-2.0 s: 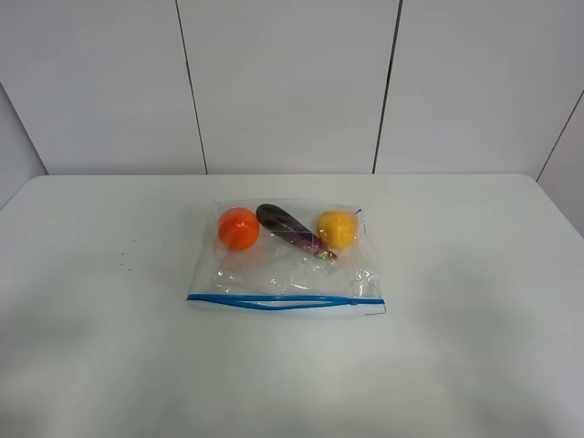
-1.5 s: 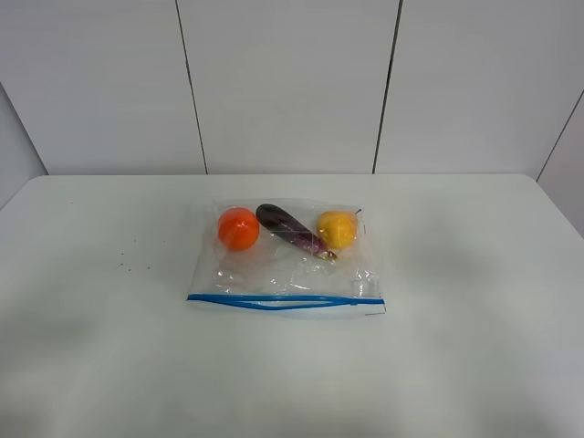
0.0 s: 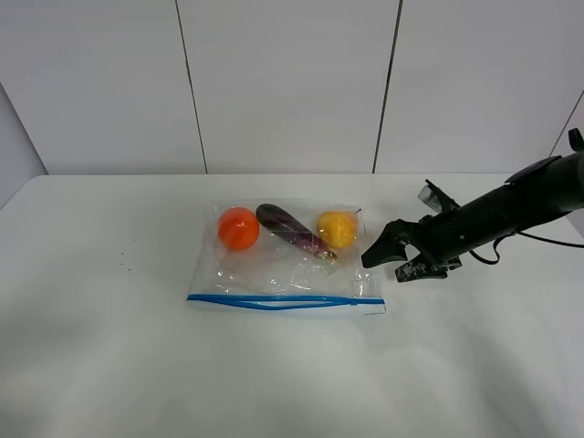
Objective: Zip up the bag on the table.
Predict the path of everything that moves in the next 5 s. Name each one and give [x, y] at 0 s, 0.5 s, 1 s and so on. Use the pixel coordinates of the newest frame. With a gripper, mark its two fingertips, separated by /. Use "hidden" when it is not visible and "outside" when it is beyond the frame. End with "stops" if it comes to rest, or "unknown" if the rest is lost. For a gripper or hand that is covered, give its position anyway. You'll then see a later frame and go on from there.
clear zip bag with blue zipper: [287, 256] [287, 256] [287, 256] [285, 256] [279, 248] [268, 231] [266, 226] [265, 222] stops
orange fruit: [238, 228] [238, 228] [238, 228] [238, 227] [237, 222] [237, 210] [238, 207] stops
purple eggplant: [293, 231] [293, 231] [293, 231] [292, 230] [290, 227] [284, 221] stops
yellow pear: [338, 229] [338, 229] [338, 229] [337, 229] [334, 230] [328, 229] stops
left gripper: outside outside outside outside outside outside outside outside outside [14, 133]/[0, 93] [82, 175]/[63, 133]
right gripper: [363, 265]/[398, 278] [353, 274]/[383, 290] [350, 279]/[368, 293] [352, 283]/[360, 292] [348, 275]/[350, 281] [330, 249]/[331, 255] [327, 239]/[328, 246] [327, 234]/[328, 240] [327, 229]/[328, 235] stops

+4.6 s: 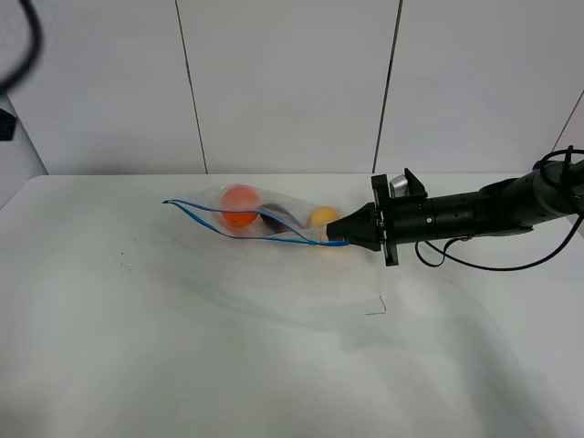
left gripper: [14, 133]/[0, 93] [99, 186]/[78, 142] [203, 209]/[187, 167] [289, 238]/[279, 200] [315, 246]/[305, 215] [318, 251]/[309, 221] [315, 240]/[310, 226] [315, 234]/[313, 230] [314, 233]/[313, 230] [313, 233]/[312, 229] [291, 218]/[290, 214]
right gripper: [327, 228]/[328, 235] [327, 228]/[328, 235] [327, 228]/[328, 235] [327, 223]/[327, 230] [326, 221]/[327, 227] [326, 219]/[327, 225] [326, 219]/[327, 225] [326, 219]/[327, 225] [326, 219]/[327, 225] [326, 219]/[327, 225] [325, 214]/[326, 221]

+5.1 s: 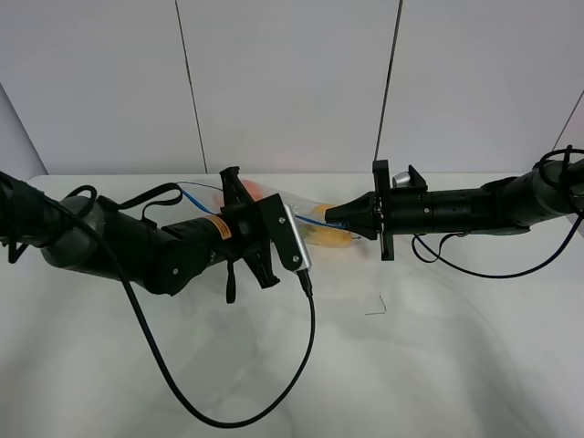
orange fruit: [242, 202] [239, 203] [233, 203] [231, 203] stops
left gripper: [287, 215]/[287, 212] [249, 187]/[248, 184] [203, 177]/[202, 174] [182, 176]/[181, 172] [173, 177]/[172, 173] [167, 179]/[165, 175] [158, 190]/[158, 180] [148, 203]/[150, 186] [136, 220]/[131, 202] [115, 249]/[72, 247] [76, 310]/[32, 313]

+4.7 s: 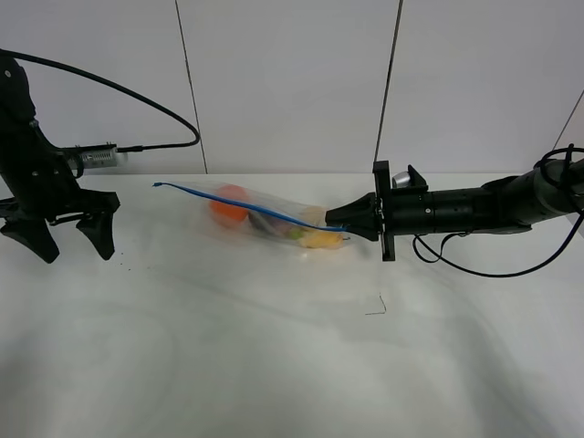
clear zip bag with blue zipper: [263, 214] [263, 215] [263, 215] [263, 215] [263, 215] [263, 215] [262, 216] [256, 251] [253, 272] stops
orange fruit: [229, 205] [229, 205] [229, 206] [229, 206] [229, 206] [229, 206] [228, 208] [221, 220] [217, 226] stops
purple eggplant: [273, 223] [273, 223] [273, 224] [273, 224] [273, 224] [273, 224] [273, 225] [269, 237] [267, 245] stops
yellow pear: [319, 228] [319, 228] [319, 228] [319, 228] [319, 228] [319, 228] [319, 229] [315, 239] [314, 246] stops
left gripper: [108, 259]/[50, 263] [59, 338]/[22, 342] [18, 407]/[0, 410] [5, 433]/[0, 436] outside outside outside outside outside outside outside
right gripper: [325, 214]/[326, 221] [325, 215]/[326, 221] [325, 215]/[326, 222] [325, 215]/[326, 222] [325, 215]/[326, 222] [325, 215]/[326, 222] [325, 218]/[326, 224] [338, 228]/[359, 250] [375, 232]/[417, 256] [423, 230]/[478, 242] [473, 236]/[543, 238]

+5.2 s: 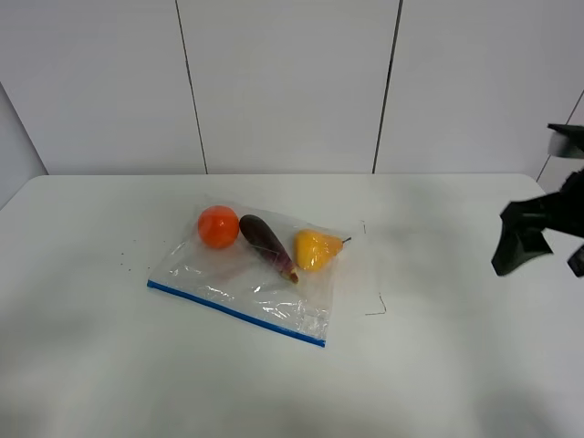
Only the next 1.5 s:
right gripper: [498, 273]/[578, 275] [561, 353]/[582, 356] outside outside

